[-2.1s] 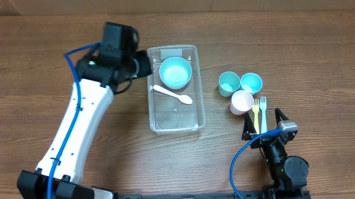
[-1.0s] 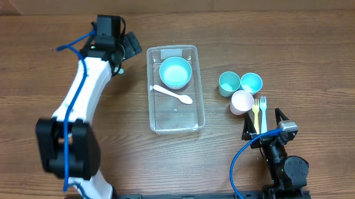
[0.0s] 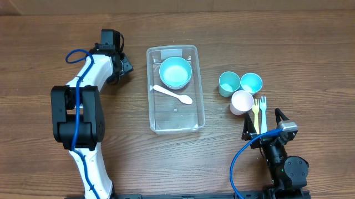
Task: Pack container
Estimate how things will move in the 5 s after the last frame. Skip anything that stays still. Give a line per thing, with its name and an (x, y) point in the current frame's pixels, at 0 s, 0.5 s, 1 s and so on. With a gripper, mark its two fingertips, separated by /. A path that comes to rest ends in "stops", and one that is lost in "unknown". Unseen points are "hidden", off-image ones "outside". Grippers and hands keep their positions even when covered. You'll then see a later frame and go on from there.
robot's left gripper: (114, 75)/(125, 68) (115, 63)/(127, 56) (117, 55)/(130, 47) (117, 67)/(130, 59) (111, 84)/(123, 77) (107, 86)/(119, 79) (91, 82)/(105, 75) (95, 90)/(108, 82) (101, 84)/(105, 82) (97, 78)/(102, 76) (99, 78)/(113, 72)

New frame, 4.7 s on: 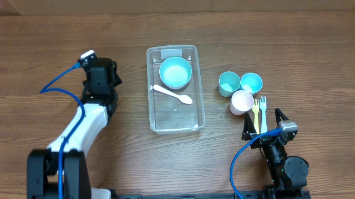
teal plastic fork: hidden hidden hidden hidden hidden hidden (153, 80) (156, 84) (160, 91) (162, 96) (162, 96)
robot's left gripper: (97, 73)/(103, 70) (92, 87)/(107, 77) (91, 84)/(103, 74) (90, 81)/(96, 77) (93, 80)/(95, 79) (90, 66)/(93, 65) (138, 66)/(140, 65) (154, 83)/(161, 82) (143, 81)/(158, 78) (77, 98)/(100, 81) (74, 99)/(97, 81)

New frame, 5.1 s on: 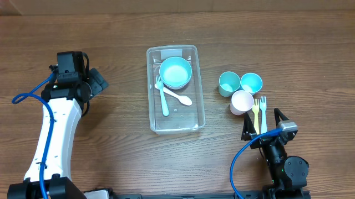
pale pink cup: (242, 102) (242, 102) (242, 102) (242, 102) (242, 102) (240, 105) (219, 95) (189, 101) (181, 102) (179, 102) (179, 108)
robot's right gripper: (246, 114)/(274, 110) (266, 108)/(297, 107) (260, 94)/(292, 100) (242, 96)/(266, 100) (242, 96)/(256, 99) (248, 107)/(249, 107) (236, 88)/(236, 88) (196, 101)/(196, 101) (191, 100)/(191, 100) (190, 100)/(190, 100) (190, 105)/(190, 105)

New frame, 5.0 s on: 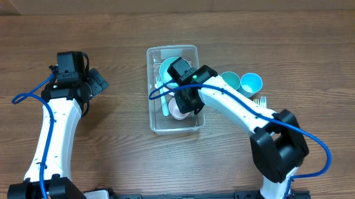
blue cup: (251, 85) (251, 85) (251, 85) (251, 85) (251, 85) (247, 85) (223, 89) (199, 93) (181, 100) (179, 101) (179, 104)
robot's right gripper: (190, 105)/(190, 105) (185, 108)/(196, 104) (189, 90)/(202, 87) (261, 65)/(274, 69) (257, 82)/(269, 86) (261, 87)/(261, 87) (274, 69)/(275, 69) (212, 85)/(212, 85) (193, 97)/(193, 97) (190, 97)/(190, 97) (182, 100)/(198, 95)

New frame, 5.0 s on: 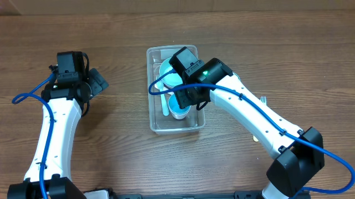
green cup: (229, 84) (229, 84) (229, 84) (225, 84) (215, 83) (206, 83) (195, 88) (185, 97) (178, 102) stops
robot's right gripper: (182, 100)/(198, 95) (223, 77)/(239, 78) (233, 79)/(246, 82) (236, 86)/(240, 87) (239, 88)/(239, 88) (230, 76)/(230, 76) (197, 92)/(197, 92) (195, 96)/(195, 96) (187, 104)/(208, 96) (252, 97)/(280, 102) (251, 113)/(271, 118)

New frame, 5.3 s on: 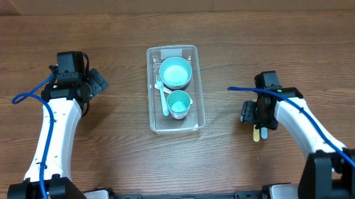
yellow plastic fork: (256, 120) (256, 120) (255, 121) (252, 111) (237, 95) (207, 92) (193, 98) (191, 108) stops
robot's right gripper: (245, 118)/(263, 122) (245, 117)/(262, 121) (250, 119)/(257, 120) (252, 118)/(254, 119) (234, 88)/(236, 88) (196, 90)/(197, 89) (189, 95)/(198, 93) (216, 86)/(230, 85) (271, 99)/(287, 105) (262, 112)/(276, 116) (260, 117)/(268, 119)

